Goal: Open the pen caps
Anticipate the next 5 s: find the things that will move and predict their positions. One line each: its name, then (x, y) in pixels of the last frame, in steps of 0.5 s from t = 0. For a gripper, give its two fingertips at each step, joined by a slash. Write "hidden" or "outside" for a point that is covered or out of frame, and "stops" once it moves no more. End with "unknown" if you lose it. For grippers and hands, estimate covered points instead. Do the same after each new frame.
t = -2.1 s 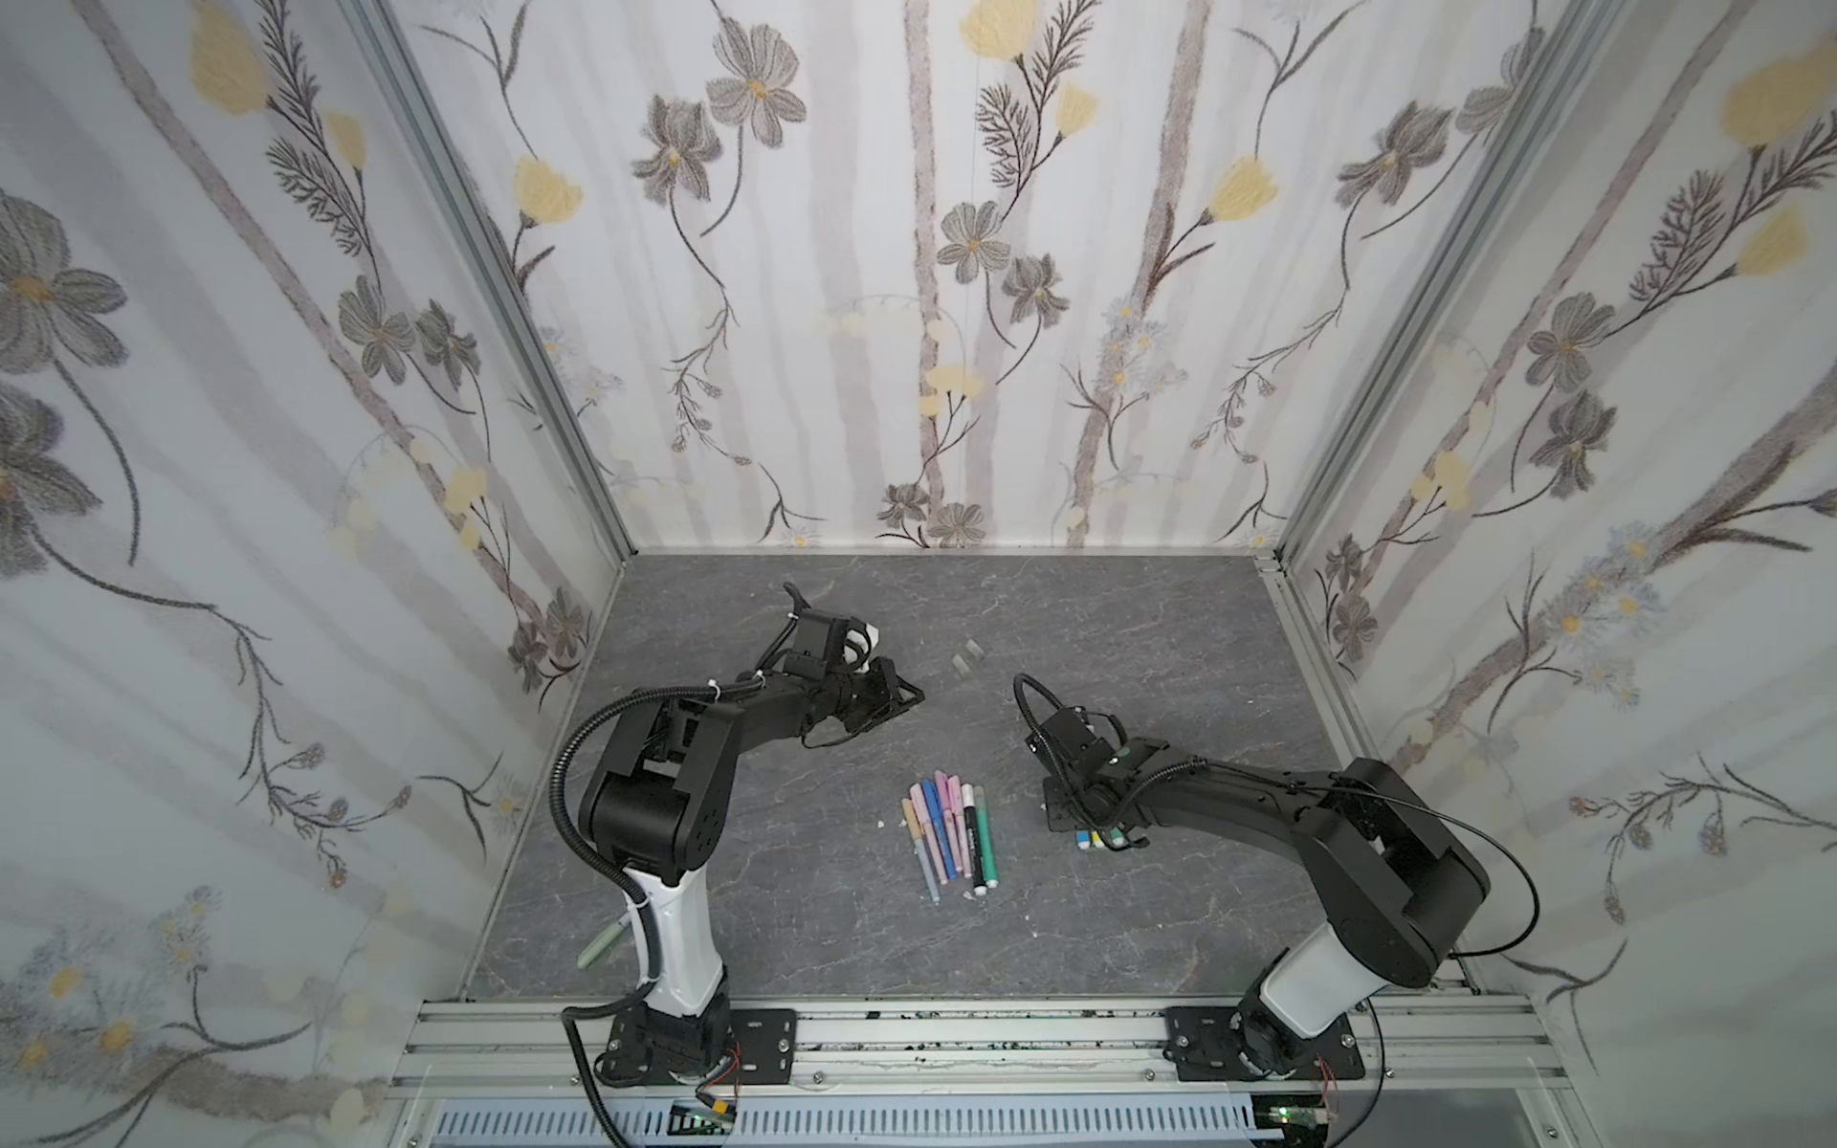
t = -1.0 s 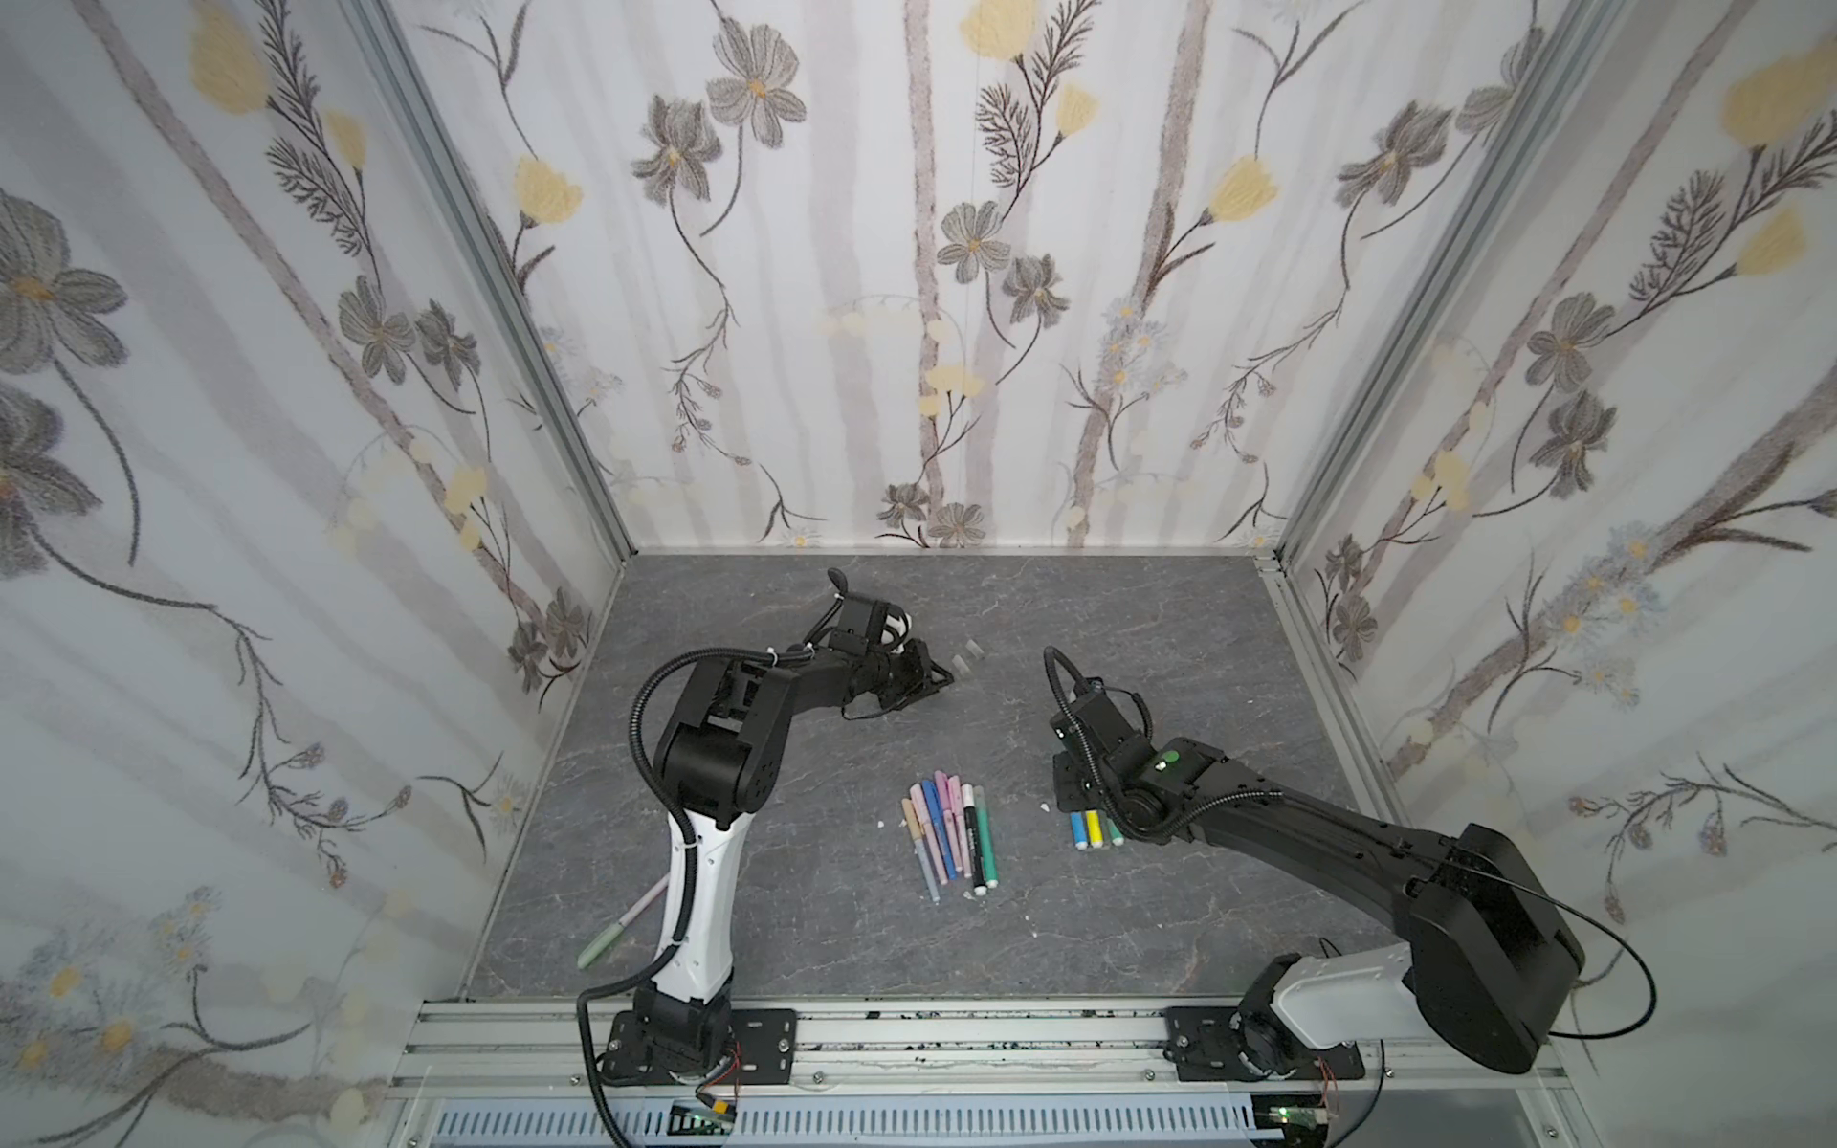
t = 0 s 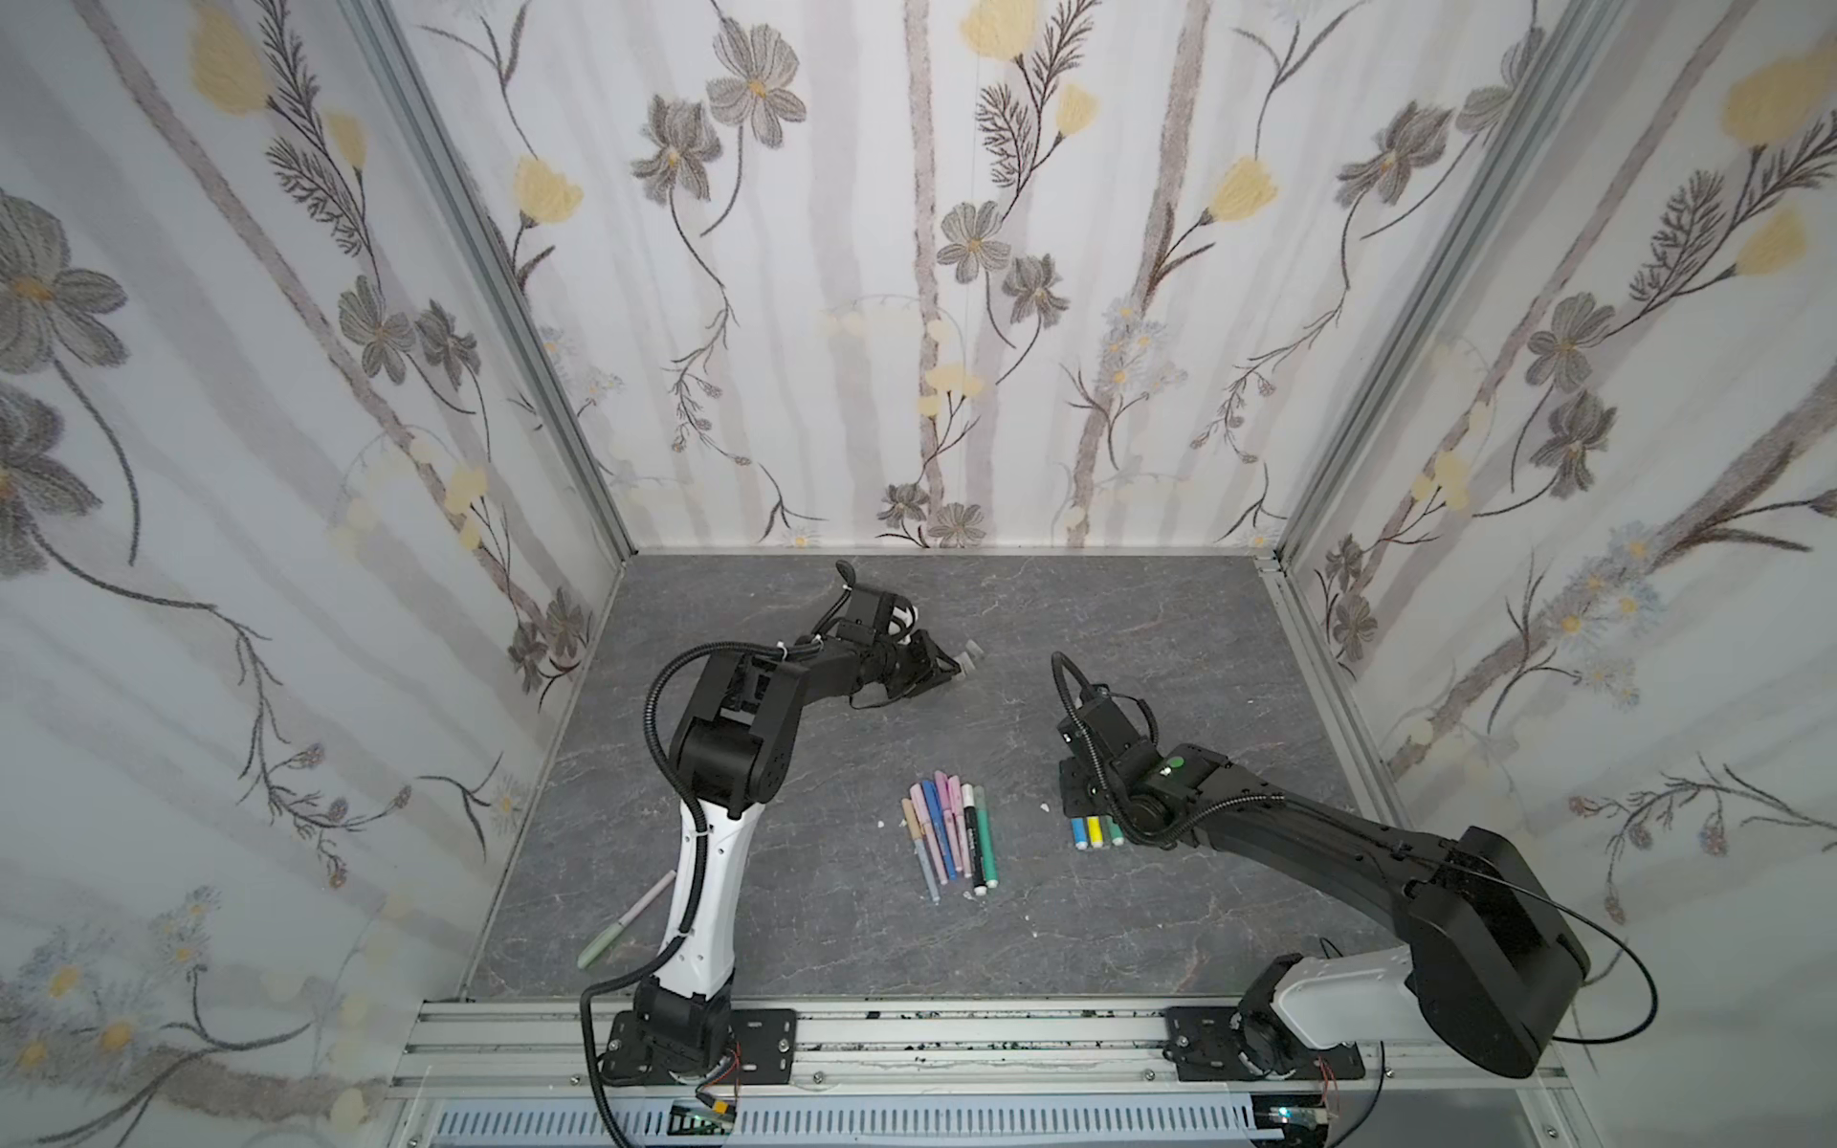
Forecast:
green marker: (984, 841) (984, 841) (984, 841) (991, 841) (999, 844) (1018, 841) (1042, 790) (1043, 766) stops
clear pen cap: (979, 795) (979, 795) hidden hidden hidden (1002, 792) (1022, 732) (1028, 711) stops
left gripper: (959, 663)/(961, 674) (947, 649)/(947, 660) (890, 680)/(887, 689) (878, 688)/(875, 697) (873, 692)/(870, 700) (918, 699)/(915, 707) (989, 721)/(986, 730) (1021, 715)/(1018, 726) (1030, 706)/(1028, 715) stops
right gripper: (1065, 806)/(1079, 806) (1045, 809)/(1059, 809) (984, 829)/(999, 829) (984, 840)/(999, 840) (993, 850)/(1005, 850) (1010, 847)/(1024, 847) (1032, 782)/(1041, 792) (1032, 753)/(1040, 764) (1025, 752)/(1033, 763) stops

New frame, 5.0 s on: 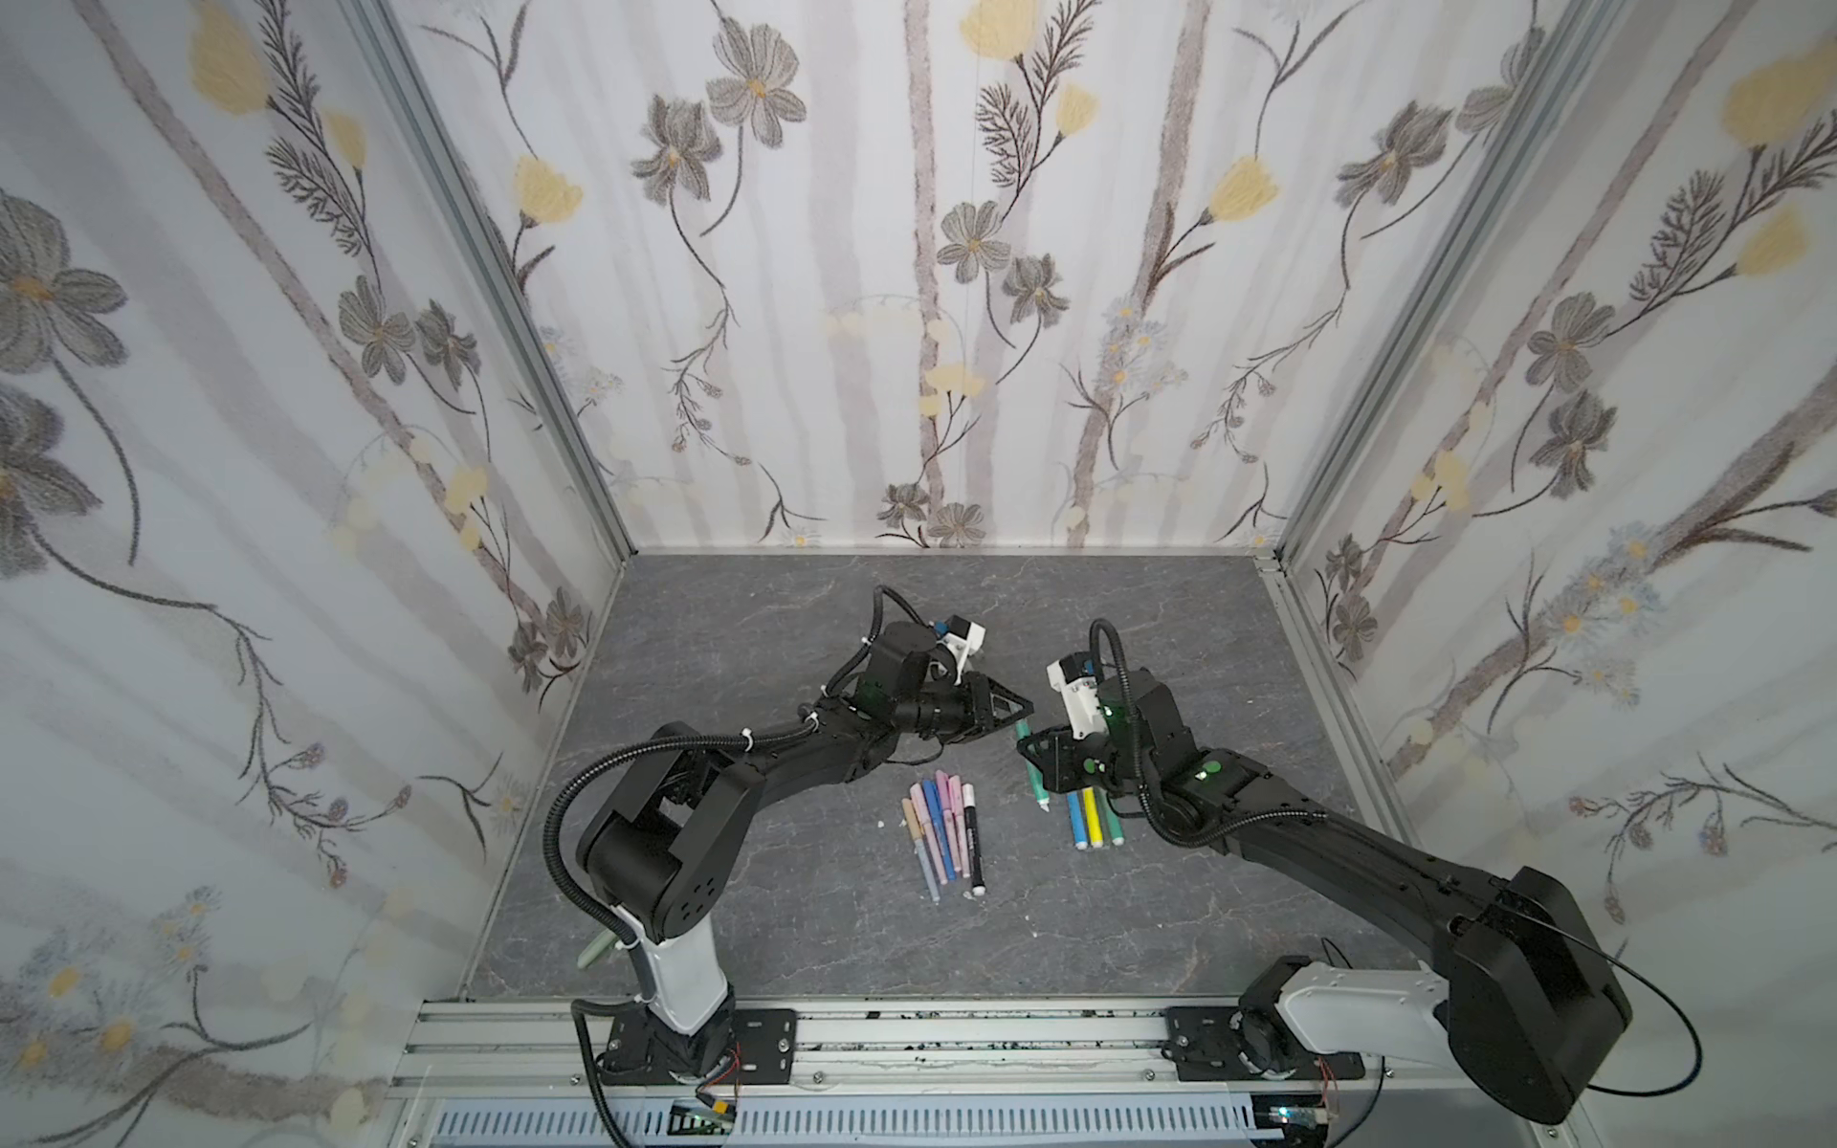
green marker: (1033, 758) (1033, 758) (1032, 756) (1026, 754) (1030, 777) (1034, 795) (1038, 795) (1055, 797) stops
clear pen cap: (1022, 709) (1022, 709) (1021, 707) (1013, 695) (995, 671) (971, 654) (915, 664) (895, 673) (893, 677) (901, 681) (919, 683)
left gripper: (1033, 703)/(1030, 712) (1033, 703)/(1030, 712) (1032, 701)/(1029, 710) (1021, 690)/(1018, 699) (1001, 667)/(998, 676) (973, 651)/(971, 659) (918, 661)/(915, 670) (898, 670)/(895, 678) (896, 674)/(893, 682) (902, 678)/(900, 687) (919, 679)/(916, 688)
right gripper: (1019, 743)/(1028, 755) (1018, 746)/(1027, 757) (1012, 754)/(1023, 765) (1006, 755)/(1018, 766) (1015, 782)/(1026, 792) (1023, 805)/(1035, 812) (1029, 811)/(1043, 812) (1047, 808)/(1061, 808) stops

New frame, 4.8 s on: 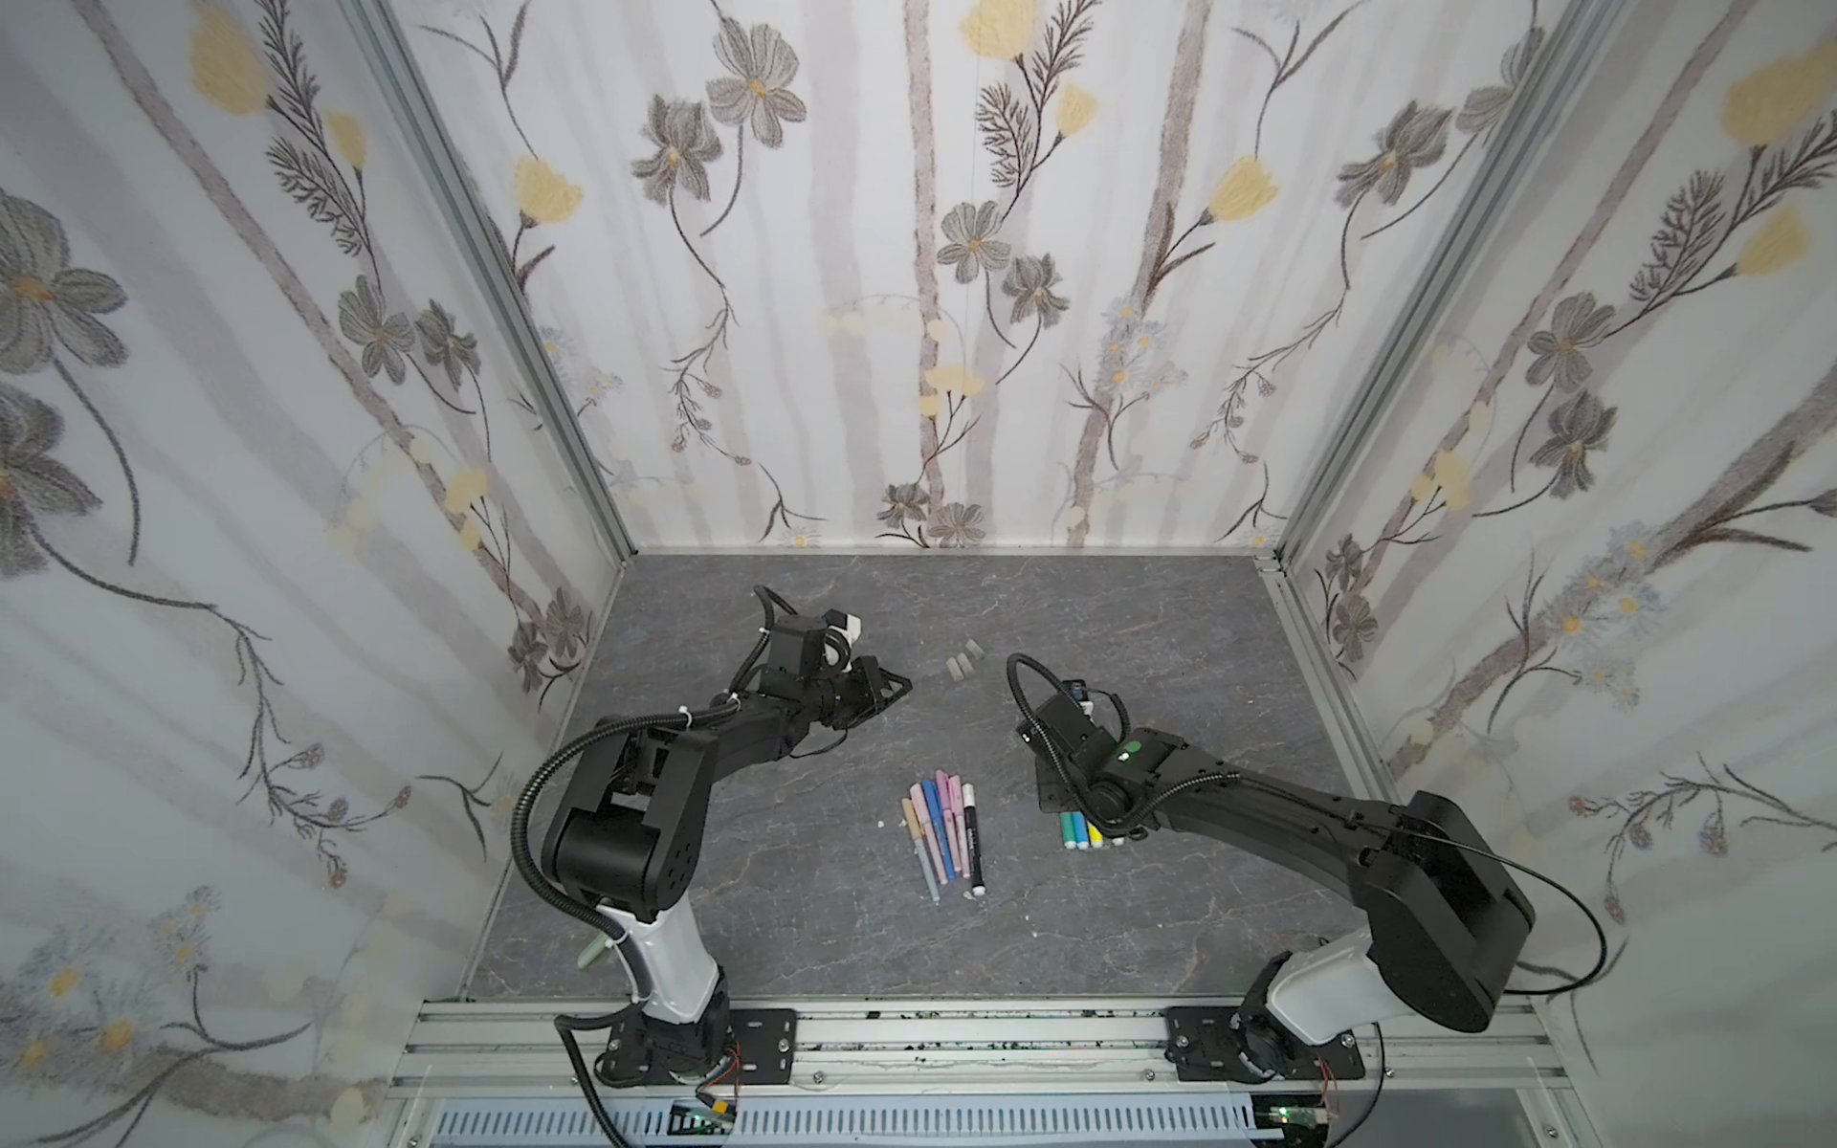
black marker: (973, 844) (973, 844) (973, 844) (973, 844) (973, 844) (973, 844) (973, 844) (973, 844) (978, 842) (987, 841) (1016, 803)
clear pen cap: (913, 686) (929, 678) (944, 673) stops
white pen cap: (967, 795) (967, 795) (967, 795) (967, 795) (967, 795) (967, 795) hidden hidden hidden hidden (1019, 726)
left gripper: (913, 683)/(910, 692) (929, 673)/(926, 682) (944, 668)/(941, 676) (952, 672)/(949, 680) (953, 666)/(952, 677) (920, 658)/(919, 669) (874, 675)/(871, 685) (860, 689)/(857, 697) (861, 689)/(858, 697) (871, 680)/(869, 691) (920, 683)/(917, 695)
right gripper: (1048, 798)/(1065, 798) (1067, 801)/(1082, 801) (1083, 805)/(1097, 805) (1085, 808)/(1099, 808) (1085, 809)/(1099, 809) (1035, 818)/(1049, 818) (981, 834)/(997, 834) (966, 843)/(983, 843) (971, 847)/(985, 847) (981, 851)/(994, 850) (1010, 804)/(1023, 808)

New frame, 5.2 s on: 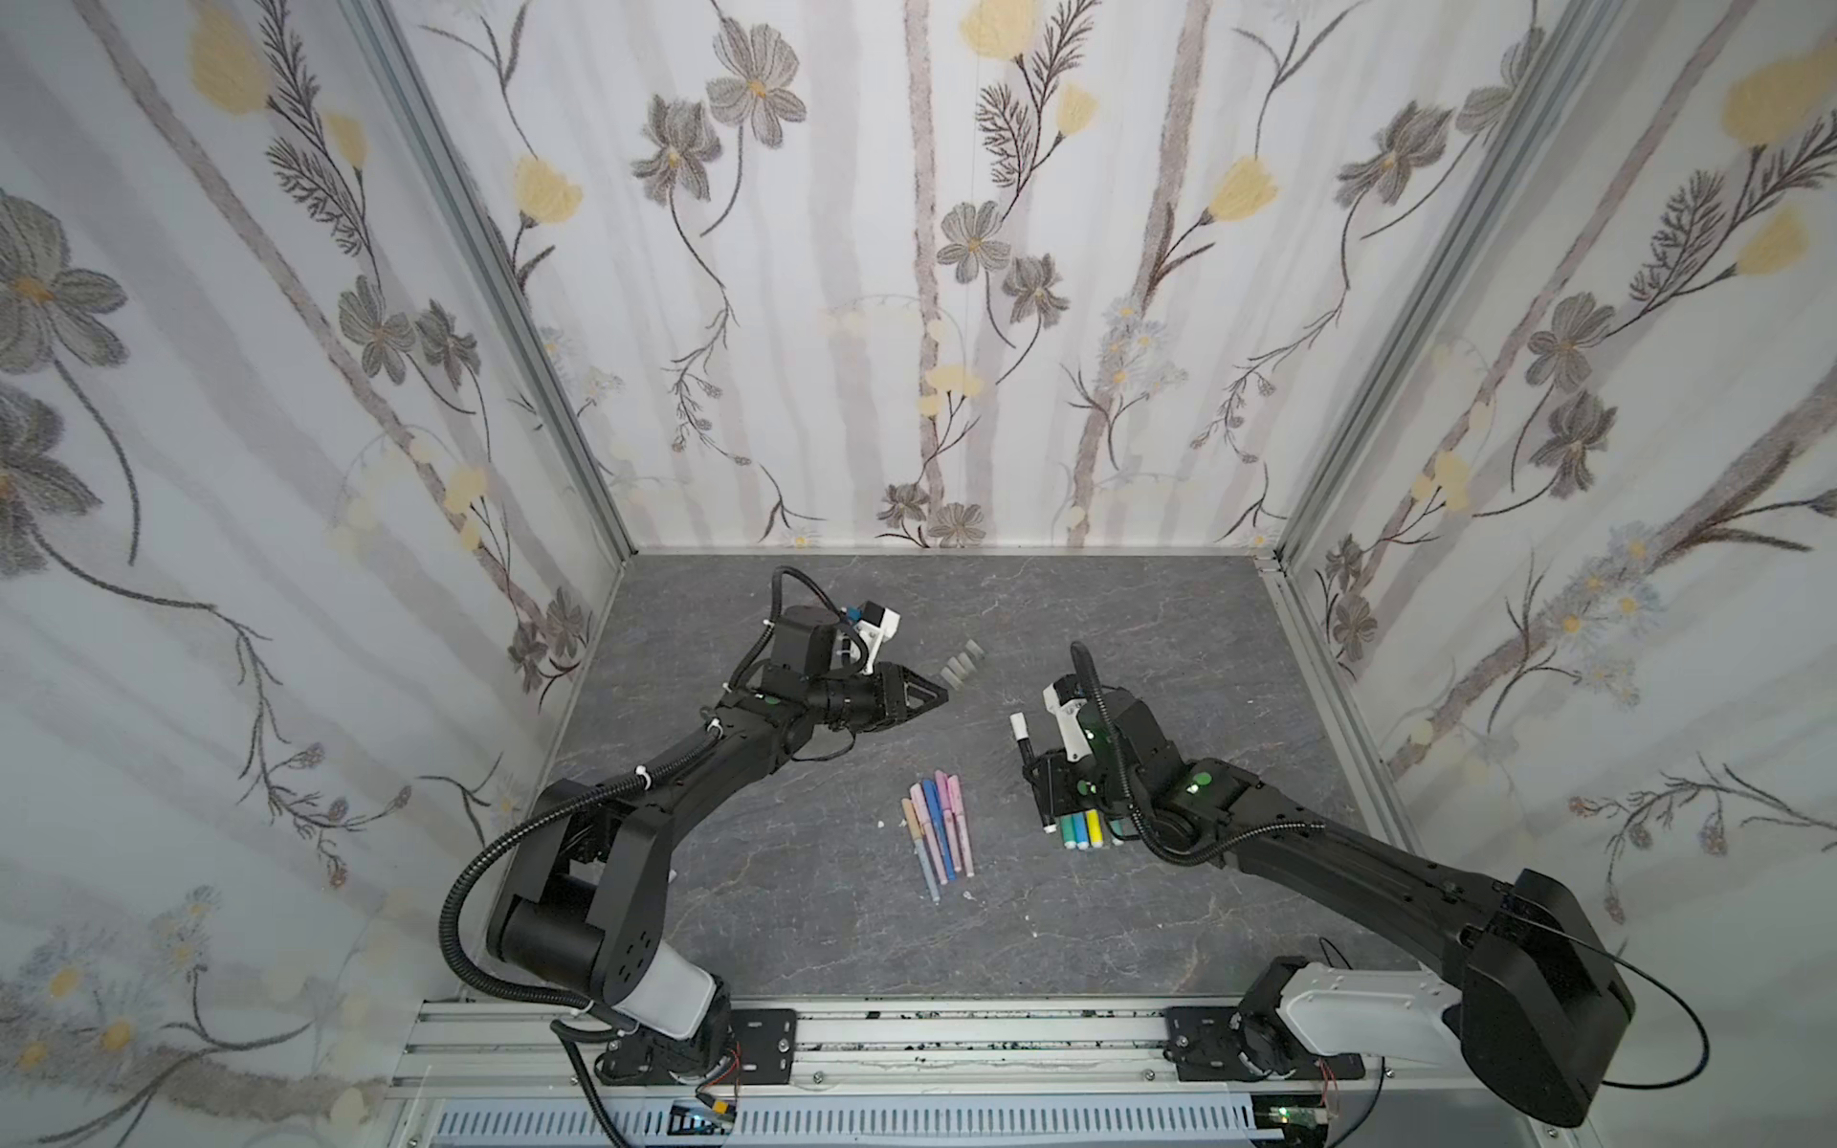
white pen cap: (1019, 726) (1005, 703) (1002, 700) (1002, 700) (1003, 699) (1005, 697) (1004, 687) (966, 660) (912, 673) (894, 693) (887, 700)
left gripper: (947, 689)/(944, 700) (993, 692)/(990, 700) (1010, 689)/(1010, 700) (1010, 691)/(1008, 700) (1012, 690)/(1009, 699) (1013, 689)/(1010, 697) (1013, 678)/(1010, 687) (975, 648)/(972, 657) (920, 661)/(917, 670) (900, 679)/(897, 690) (893, 685)/(890, 697)
right gripper: (1028, 772)/(1039, 781) (1013, 749)/(1025, 758) (1007, 743)/(1019, 755) (1005, 743)/(1017, 755) (1002, 743)/(1015, 755) (999, 743)/(1013, 755) (1012, 752)/(1024, 763) (1034, 802)/(1048, 809) (1046, 815)/(1058, 815) (1035, 803)/(1049, 803) (1036, 803)/(1050, 803)

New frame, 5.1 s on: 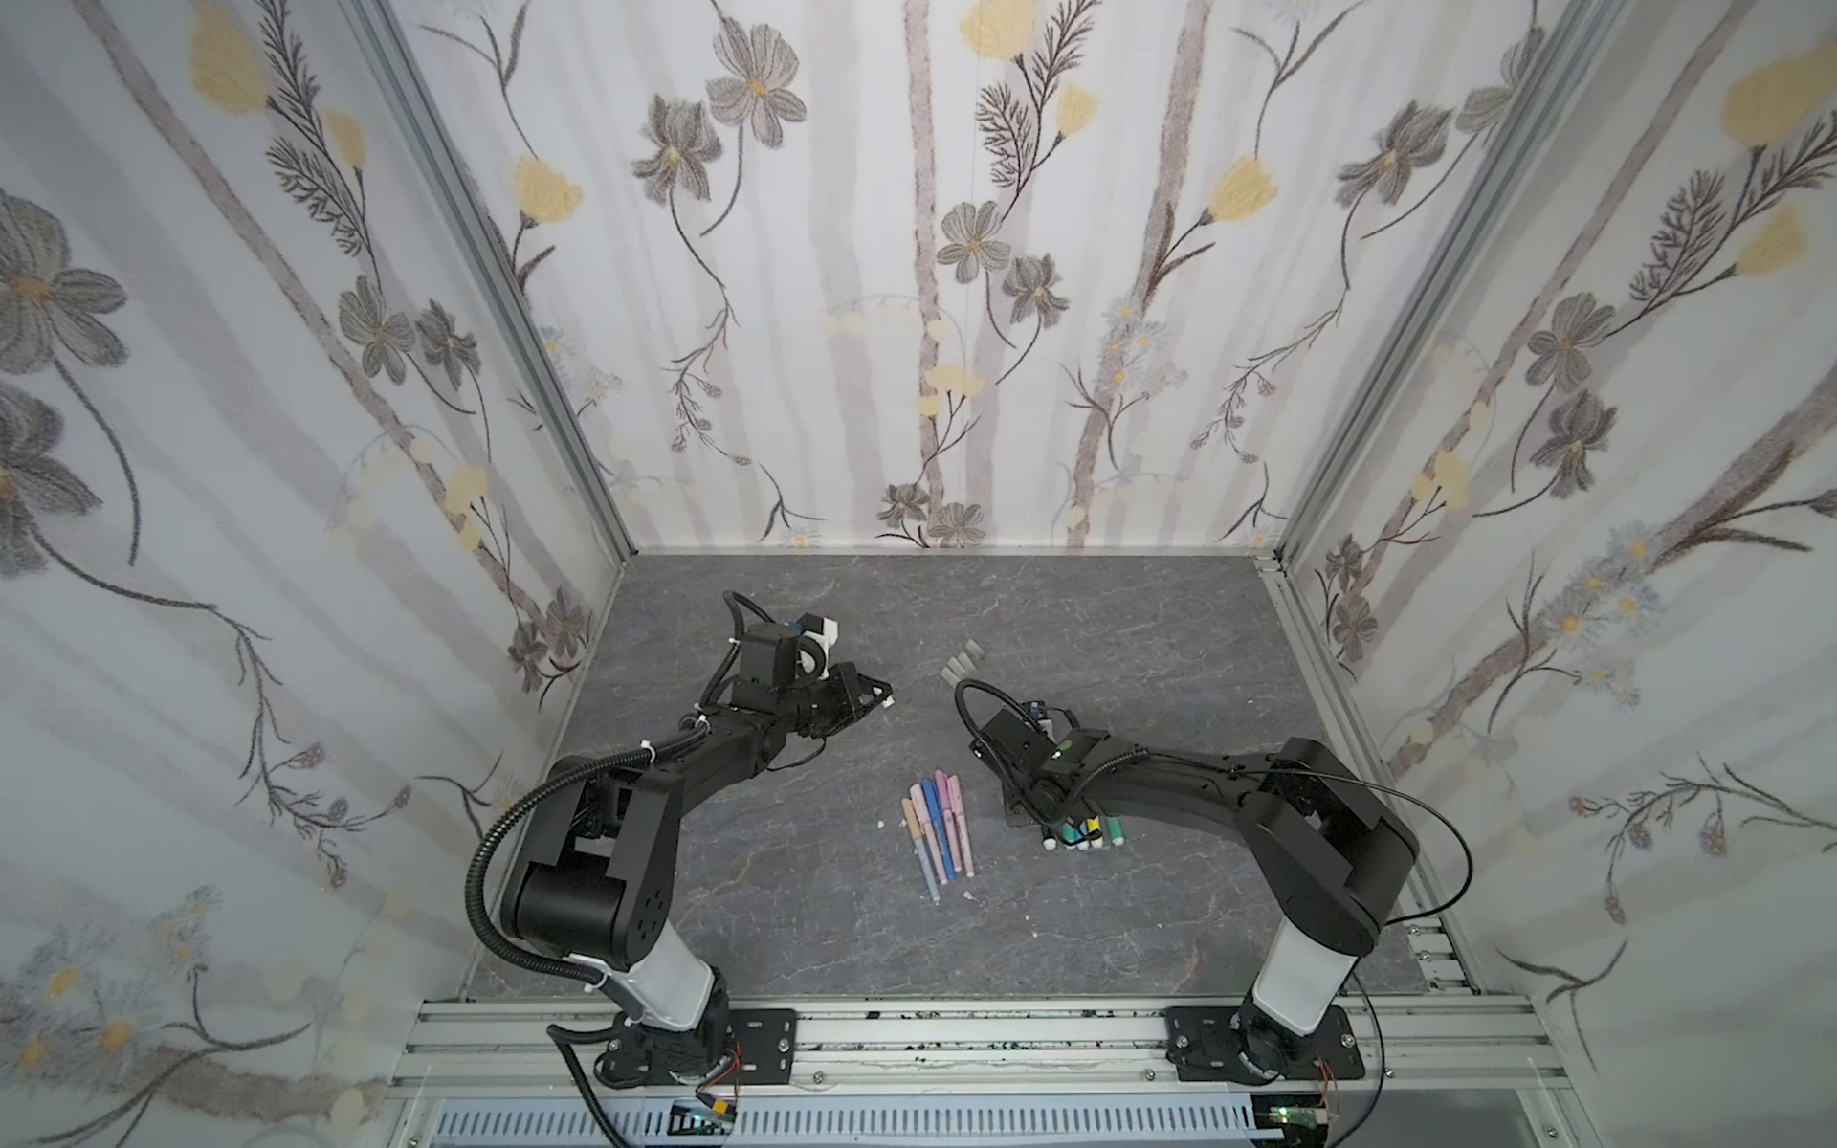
light pink pen: (961, 827) (961, 827) (961, 827) (961, 827) (961, 827) (961, 827) (961, 827) (961, 827) (964, 827) (974, 829) (1015, 770)
white pen cap: (887, 700) (896, 701) (908, 703) (924, 697) (943, 688) stops
pink pen cap: (953, 792) (953, 792) (953, 792) (953, 792) (953, 792) (953, 792) hidden hidden hidden (956, 792) (999, 732)
left gripper: (893, 686)/(890, 697) (902, 689)/(899, 699) (914, 693)/(911, 702) (927, 689)/(924, 697) (942, 679)/(939, 688) (940, 674)/(937, 689) (908, 678)/(905, 690) (869, 682)/(866, 691) (866, 683)/(863, 691) (874, 681)/(871, 689) (942, 696)/(939, 707)
right gripper: (1036, 804)/(1051, 804) (1038, 798)/(1055, 798) (1037, 792)/(1054, 792) (1046, 793)/(1062, 793) (1062, 799)/(1076, 799) (1061, 802)/(1076, 802) (1016, 820)/(1032, 820) (966, 840)/(983, 840) (964, 847)/(976, 847) (976, 849)/(988, 847) (1011, 778)/(1022, 782)

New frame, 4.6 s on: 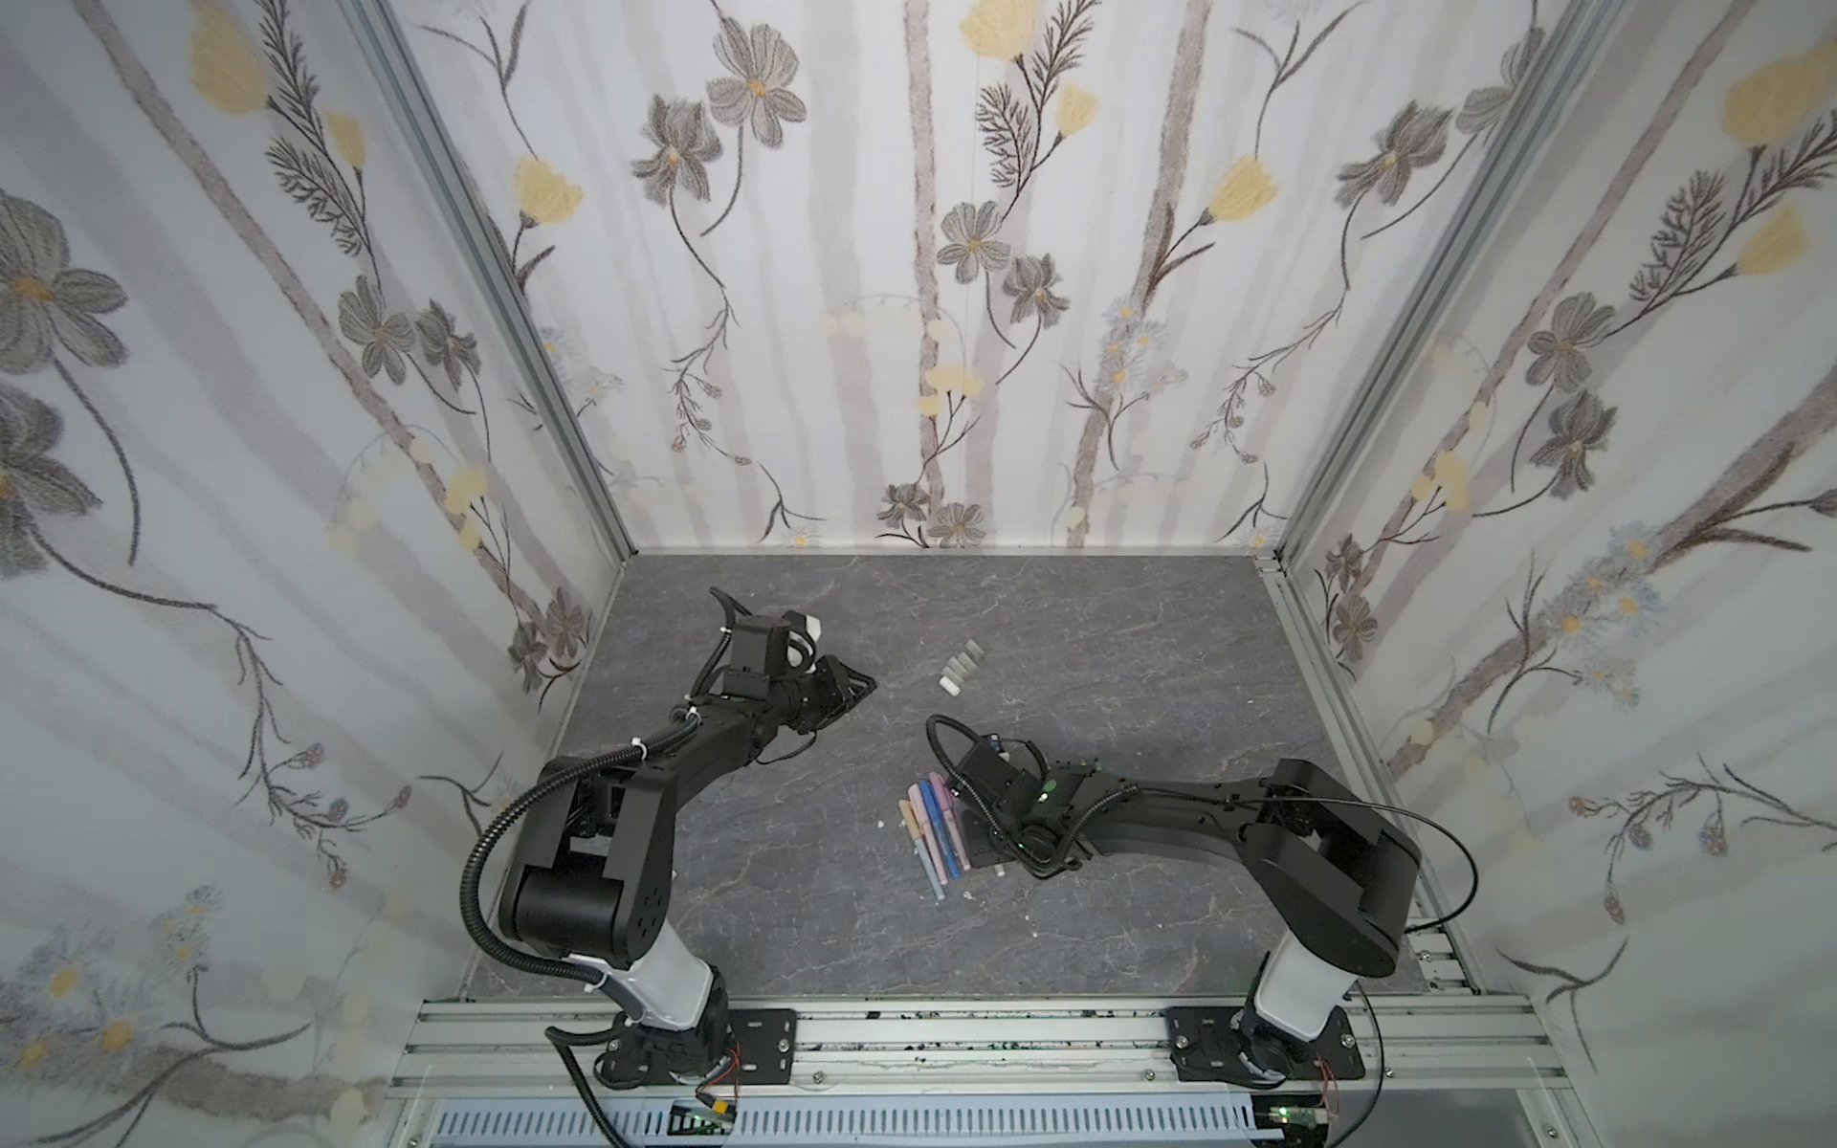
light pink pen: (976, 829) (1025, 755) (1018, 737) (1016, 732) (1016, 732) (1015, 731) (1013, 729) (1012, 738) (1016, 779) (1021, 801) (1025, 798)
pink pen cap: (956, 792) (1010, 717) (1002, 697) (1000, 692) (1002, 692) (1002, 692) (1002, 692) (1000, 695) (973, 672) (932, 675) (893, 709)
left gripper: (876, 680)/(873, 689) (959, 700)/(956, 712) (987, 697)/(984, 708) (1002, 692)/(999, 703) (1012, 693)/(1009, 703) (1016, 694)/(1013, 703) (1016, 692)/(1013, 700) (1013, 693)/(1010, 702) (981, 667)/(978, 676) (939, 669)/(935, 678) (901, 703)/(896, 712)
right gripper: (979, 850)/(990, 847) (1019, 761)/(1030, 766) (1011, 743)/(1022, 750) (1007, 738)/(1019, 746) (1006, 738)/(1019, 746) (1003, 739)/(1018, 747) (999, 743)/(1013, 752) (999, 745)/(1013, 754) (1006, 786)/(1020, 793) (1014, 814)/(1028, 818) (1019, 818)/(1033, 818)

